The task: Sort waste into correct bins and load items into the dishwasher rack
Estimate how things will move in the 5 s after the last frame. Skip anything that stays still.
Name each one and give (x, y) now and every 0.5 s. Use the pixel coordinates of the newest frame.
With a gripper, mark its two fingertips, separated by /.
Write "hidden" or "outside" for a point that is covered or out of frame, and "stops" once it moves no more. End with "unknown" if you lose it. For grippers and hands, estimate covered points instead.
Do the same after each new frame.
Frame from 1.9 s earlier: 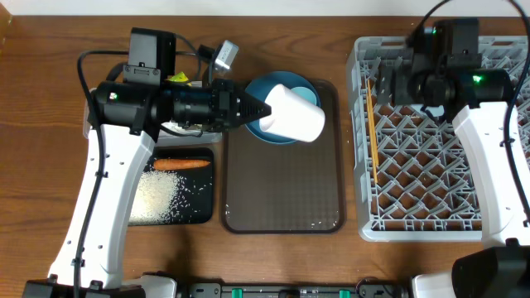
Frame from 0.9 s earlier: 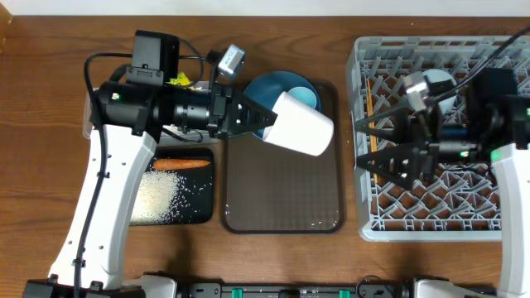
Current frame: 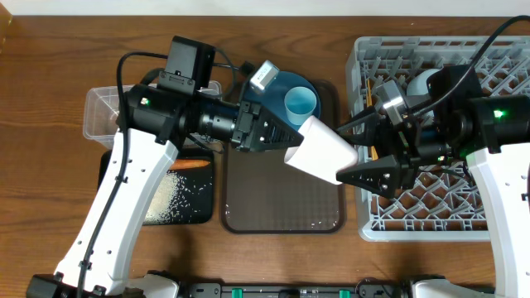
pale pink cup: (321, 151) (319, 148) (317, 146) (316, 144) (316, 145) (317, 146) (320, 142) (320, 135) (350, 127) (378, 133) (405, 138)
robot's left gripper: (301, 141)/(301, 141) (301, 141)/(301, 141) (300, 139)/(300, 139) (296, 140)/(297, 140) (294, 148)/(294, 148) (291, 149)/(293, 149) (271, 138)/(281, 137) (257, 134)/(269, 134) (246, 133)/(273, 134) stops
robot's right gripper: (337, 175)/(327, 138) (330, 186)/(319, 148) (325, 174)/(316, 146) (324, 167)/(318, 143) (324, 165)/(319, 142) (325, 162)/(321, 139) (327, 160)/(323, 138) (324, 149)/(326, 130) (353, 139)/(375, 134) (379, 146)/(406, 144) (402, 147)/(432, 146)

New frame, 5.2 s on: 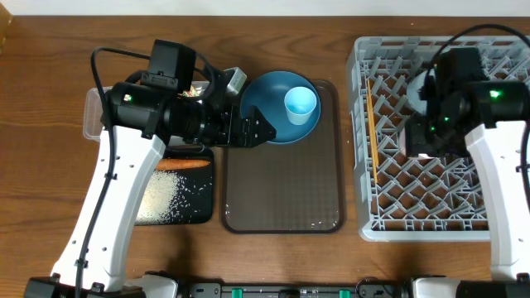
pale pink cup: (417, 141) (422, 142) (417, 155) (414, 160) (409, 166) stops
robot's left gripper: (243, 134)/(274, 134) (243, 134)/(274, 134) (243, 134)/(274, 134) (243, 134)/(275, 134) (243, 134)/(275, 134) (243, 134)/(275, 134) (243, 131)/(275, 132) (249, 105)/(282, 105) (279, 103)/(300, 98) (281, 109)/(294, 106) (285, 107)/(286, 107)
robot's right gripper: (410, 147)/(440, 148) (414, 147)/(444, 149) (408, 159)/(436, 161) (405, 164)/(432, 166) (401, 164)/(439, 168) (389, 161)/(432, 166) (382, 130)/(424, 136) (384, 133)/(427, 138) stops

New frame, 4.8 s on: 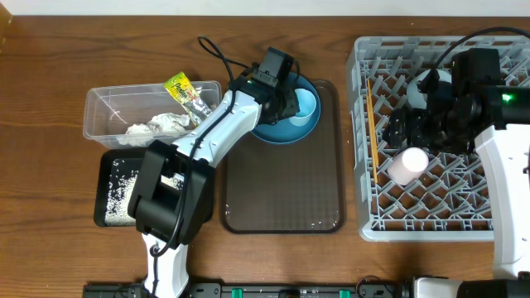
light blue cup: (301, 107) (296, 99) (292, 69) (312, 95) (323, 104) (339, 114) (337, 113) (334, 116) (338, 115) (342, 114) (404, 122)
robot's left gripper: (284, 108)/(289, 107) (280, 100)/(280, 100) (274, 74)/(274, 74) (300, 99)/(300, 98) (307, 104)/(308, 103) (323, 113)/(323, 113) (321, 116)/(321, 116) (317, 123)/(318, 123) (314, 128)/(325, 128) (296, 120)/(320, 120) (275, 115)/(309, 115)
robot's right gripper: (384, 136)/(427, 141) (384, 136)/(427, 142) (358, 145)/(388, 137) (348, 141)/(349, 114) (346, 141)/(339, 110) (343, 133)/(340, 116) (341, 132)/(339, 114) (339, 134)/(338, 116) (339, 132)/(339, 114) (347, 127)/(349, 110) (399, 117)/(415, 120)

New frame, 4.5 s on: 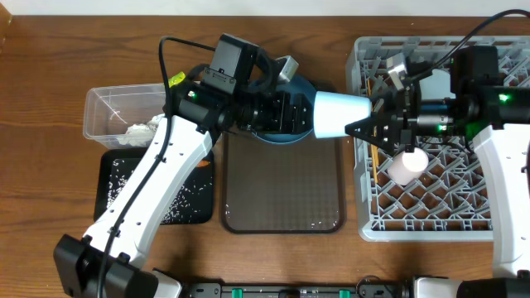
light blue cup: (342, 114) (404, 122) (437, 118) (426, 98) (403, 98) (393, 110) (388, 117) (383, 116) stops
robot's left gripper: (296, 120)/(320, 120) (275, 115)/(309, 115) (274, 115)/(309, 115) (274, 115)/(309, 115) (274, 115)/(309, 115) (274, 115)/(309, 115) (274, 115)/(309, 115) (274, 115)/(309, 115) (274, 115)/(309, 115) (274, 115)/(309, 115) (263, 105)/(299, 97)
robot's right gripper: (347, 127)/(349, 110) (399, 117)/(415, 120) (448, 120)/(472, 129) (416, 106)/(441, 110) (394, 102)/(419, 104) (385, 115)/(409, 116) (382, 122)/(405, 124) (378, 122)/(408, 125) (380, 114)/(414, 117) (362, 120)/(403, 122) (356, 126)/(395, 129)

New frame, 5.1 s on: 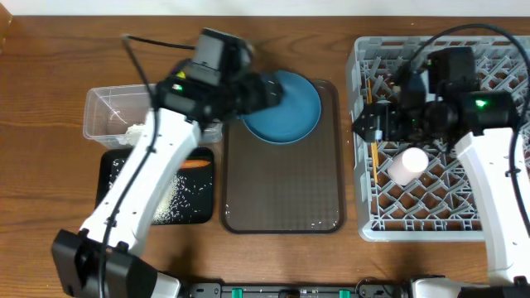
dark blue plate: (281, 107) (281, 107) (281, 107) (281, 107) (281, 107) (281, 107) (289, 118) (303, 138) stops
robot's left gripper: (243, 100)/(279, 89) (131, 110)/(160, 82) (106, 118)/(132, 86) stops
robot's right gripper: (352, 127)/(390, 129) (283, 139)/(318, 120) (256, 135)/(285, 117) (245, 125)/(264, 112) (242, 140)/(259, 129) (247, 138)/(255, 133) (259, 151)/(265, 147) (270, 169)/(281, 163) (264, 162)/(278, 153) (262, 160)/(277, 151) (265, 166)/(271, 162)

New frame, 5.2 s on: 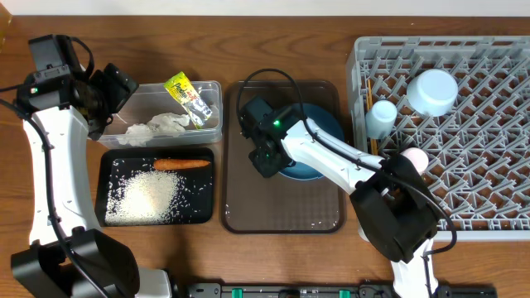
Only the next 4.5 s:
dark blue plate: (304, 142) (305, 138) (294, 132) (375, 118) (455, 104) (499, 100) (487, 111) (475, 122) (475, 131) (468, 121)
robot's right gripper: (267, 165)/(270, 163) (273, 161)/(273, 161) (257, 150)/(257, 150) (253, 139)/(253, 139) (352, 84)/(352, 84) (520, 99)/(520, 99) (490, 106)/(490, 106) (465, 129)/(465, 129) (474, 137)/(474, 137) (471, 126)/(471, 126)

